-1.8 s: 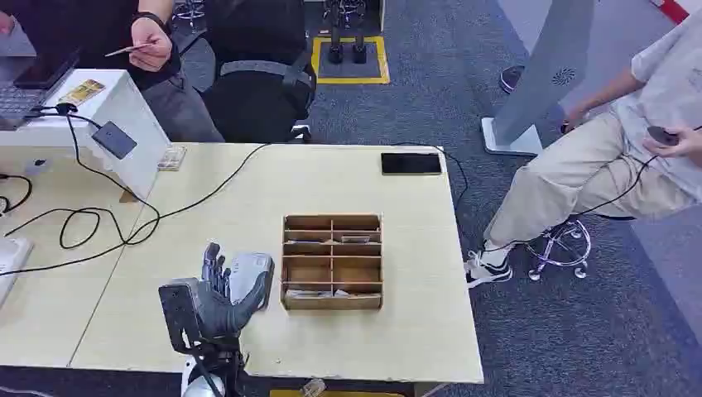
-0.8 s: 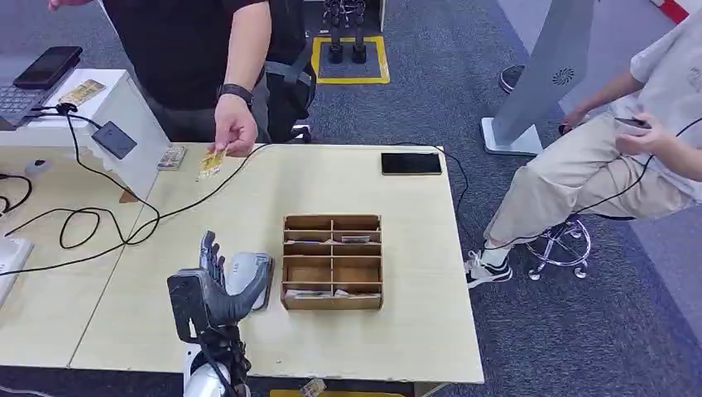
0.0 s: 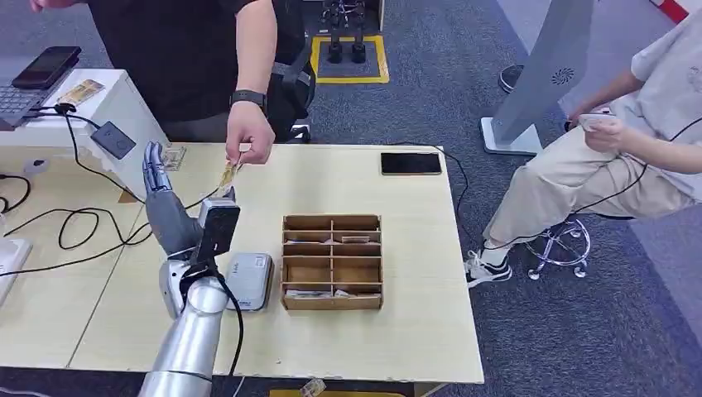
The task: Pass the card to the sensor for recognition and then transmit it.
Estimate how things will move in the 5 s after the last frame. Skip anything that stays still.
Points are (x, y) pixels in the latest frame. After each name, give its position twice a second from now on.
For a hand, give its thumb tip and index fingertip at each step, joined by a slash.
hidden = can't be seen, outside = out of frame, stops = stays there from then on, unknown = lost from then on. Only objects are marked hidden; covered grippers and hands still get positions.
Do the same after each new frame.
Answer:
yellow card: (228, 177) (213, 174) (192, 174) (160, 188) (166, 206) (190, 217) (206, 227) (227, 248) (244, 265) (251, 260) (262, 229)
gray card reader: (248, 281) (248, 281) (248, 281) (248, 281) (248, 281) (248, 281) (248, 281) (258, 306) (265, 326) stops
white handheld controller: (600, 123) (608, 115) (611, 125) (597, 154) (581, 176) (575, 184) (571, 192) (571, 193) (573, 184) (588, 136) (593, 102)
robot hand: (228, 189)/(157, 144) (213, 188)/(175, 163) (191, 181)/(173, 170) (159, 195)/(150, 186) (169, 210)/(163, 200) (196, 220)/(190, 209) (211, 230)/(206, 218) (233, 250)/(229, 237) (251, 267)/(247, 252) (253, 263)/(250, 249) (252, 235)/(247, 222)
standing person's right hand (image side, with watch): (233, 161)/(239, 163) (217, 161)/(224, 163) (205, 158)/(210, 164) (211, 152)/(220, 163) (162, 123)/(171, 138) (118, 97)/(125, 120) (106, 83)/(114, 115) (126, 96)/(132, 121) (160, 120)/(166, 141) (236, 186)/(251, 206) (247, 235)/(261, 249)
standing person's left hand (image side): (47, 4)/(34, 10) (42, 4)/(27, 10) (35, 18)/(10, 25) (30, 35)/(3, 44) (29, 42)/(13, 51) (43, 42)/(26, 50) (65, 43)/(35, 50) (77, 42)/(47, 50) (85, 39)/(54, 48) (79, 24)/(50, 33) (81, 13)/(55, 19)
seated person's right hand (image side, with controller): (598, 116)/(585, 128) (607, 110)/(591, 123) (611, 125)/(597, 137) (596, 152)/(586, 166) (580, 171)/(573, 184) (574, 177)/(568, 189) (568, 184)/(563, 195) (567, 185)/(561, 196) (569, 177)/(562, 187) (587, 129)/(576, 141) (603, 92)/(579, 101)

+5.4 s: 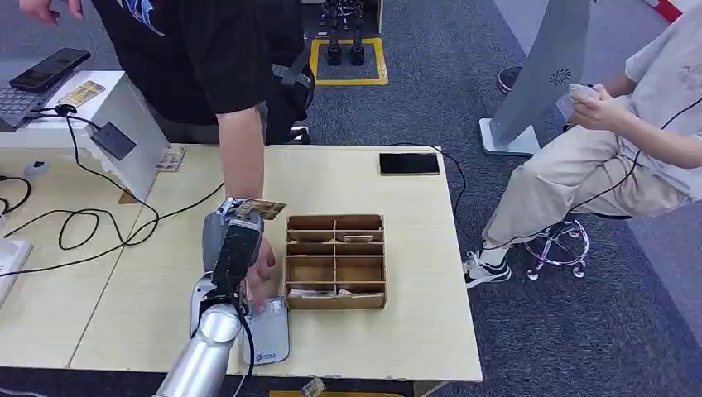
yellow card: (261, 208) (257, 203) (253, 198) hidden hidden hidden hidden (274, 250) (278, 238) (280, 211) (273, 183)
yellow card: (310, 242) (310, 242) (310, 242) (310, 242) (312, 242) (319, 243) (327, 245) (335, 248) stops
gray card reader: (265, 330) (265, 298) (265, 265) (265, 265) (266, 264) (268, 264) stops
wooden compartment organizer: (336, 262) (336, 262) (336, 262) (336, 262) (337, 262) (344, 264) (352, 266) (360, 270) stops
white handheld controller: (586, 97) (576, 108) (567, 120) (560, 132) (554, 142) (552, 145) (551, 146) (554, 132) (559, 105) (561, 88) (564, 84)
robot hand: (253, 214)/(244, 202) (250, 208)/(239, 196) (246, 203)/(235, 190) (256, 225)/(249, 211) (265, 243)/(261, 229) (270, 247)/(265, 234) (275, 251)/(271, 239) (281, 253)/(278, 240) (279, 242)/(275, 228) (272, 216)/(267, 201) (267, 188)/(259, 175)
standing person's right hand (image side, with watch): (246, 292)/(259, 310) (252, 259)/(265, 273) (258, 227)/(272, 236) (260, 214)/(271, 230) (265, 205)/(273, 226) (282, 217)/(292, 230) (299, 227)/(308, 233) (290, 225)/(296, 233) (270, 218)/(281, 228) (280, 205)/(294, 213) (290, 184)/(284, 195)
standing person's left hand (image side): (80, 16)/(54, 22) (85, 15)/(60, 23) (90, 14)/(67, 24) (95, 15)/(74, 23) (99, 15)/(81, 22) (101, 16)/(85, 23) (103, 17)/(89, 25) (104, 20)/(92, 28) stops
seated person's right hand (image side, with controller): (598, 87)/(571, 95) (584, 100)/(565, 110) (570, 113)/(559, 124) (561, 125)/(552, 135) (554, 135)/(545, 144) (551, 138)/(543, 148) (550, 139)/(540, 149) (556, 124)/(543, 134) (568, 95)/(548, 107) (570, 77)/(547, 91) (568, 72)/(546, 90)

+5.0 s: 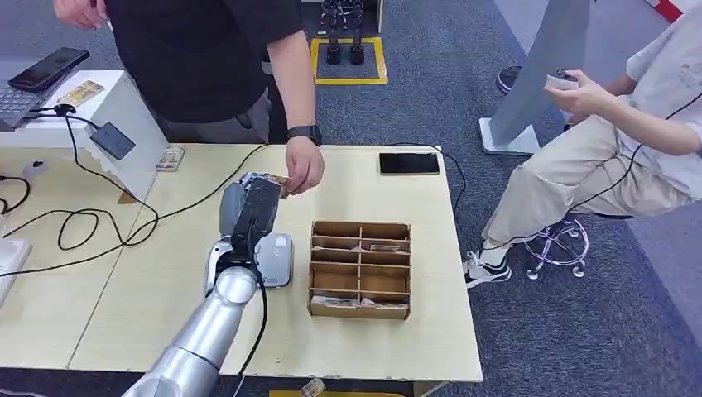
yellow card: (273, 183) (237, 173) (201, 164) (172, 156) stops
white handheld controller: (564, 84) (580, 86) (596, 87) (606, 90) (594, 97) (589, 94) (586, 96) (583, 97) (579, 99) stops
robot hand: (267, 188)/(259, 175) (290, 214)/(274, 176) (313, 240)/(289, 176) (334, 268)/(310, 185) (343, 292)/(349, 222) (333, 282)/(353, 223) (331, 268)/(349, 212) (331, 269)/(349, 214) (330, 270)/(350, 215) (329, 269)/(349, 215) (328, 260)/(343, 219)
standing person's right hand (image side, with watch): (290, 184)/(284, 195) (251, 171)/(250, 181) (212, 157)/(215, 168) (176, 150)/(183, 160) (154, 166)/(166, 172) (153, 166)/(163, 173) (157, 166)/(170, 173) (175, 165)/(187, 172) (193, 165)/(204, 172) (204, 165)/(214, 171) (204, 165)/(214, 171)
standing person's left hand (image side): (105, 19)/(97, 26) (87, 27)/(70, 38) (68, 36)/(44, 49) (53, 42)/(25, 56) (50, 38)/(31, 48) (54, 37)/(37, 47) (62, 41)/(52, 52) (62, 42)/(54, 52) (61, 42)/(57, 52) (58, 41)/(55, 51) (52, 39)/(48, 48)
seated person's right hand (image side, with controller): (568, 72)/(546, 90) (582, 74)/(564, 89) (596, 75)/(582, 88) (605, 78)/(594, 89) (593, 88)/(581, 96) (588, 85)/(577, 92) (585, 87)/(573, 94) (582, 89)/(570, 96) (579, 91)/(567, 98) stops

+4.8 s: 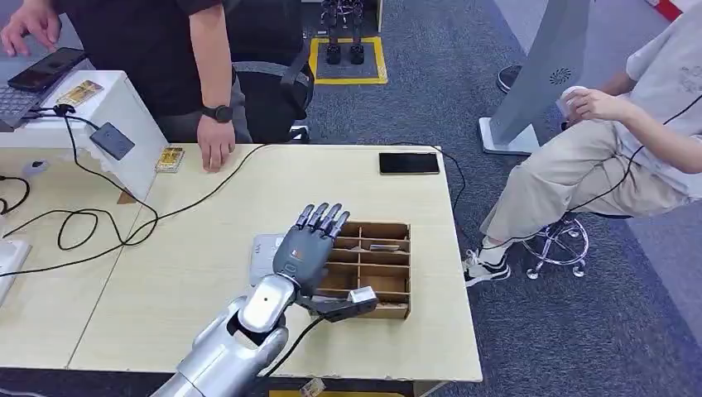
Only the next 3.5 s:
yellow card: (335, 248) (336, 242) (332, 243) (327, 245) (335, 228) (305, 181) (277, 148) (262, 136)
white handheld controller: (577, 100) (578, 101) (579, 101) (589, 82) (597, 64) (568, 62) (538, 75) (526, 88)
robot hand: (328, 267)/(348, 213) (328, 251)/(337, 228) (328, 248)/(337, 230) (327, 247)/(337, 232) (322, 228)/(327, 216) (284, 184)/(283, 174) (258, 156)/(253, 146) (246, 145)/(240, 135)
standing person's right hand (image side, with watch): (204, 165)/(214, 171) (204, 165)/(214, 171) (204, 165)/(214, 171) (204, 165)/(214, 171) (204, 165)/(214, 171) (204, 159)/(214, 167) (223, 143)/(233, 158) (250, 132)/(262, 152)
standing person's left hand (image side): (55, 39)/(52, 48) (48, 39)/(42, 48) (48, 45)/(48, 58) (38, 43)/(36, 56) (38, 42)/(36, 53) stops
seated person's right hand (image side, with controller): (577, 92)/(565, 100) (578, 93)/(566, 101) (579, 93)/(567, 101) (589, 75)/(575, 80) (611, 52)/(585, 65) (576, 51)/(552, 64) (540, 64)/(522, 79) (526, 77)/(511, 93)

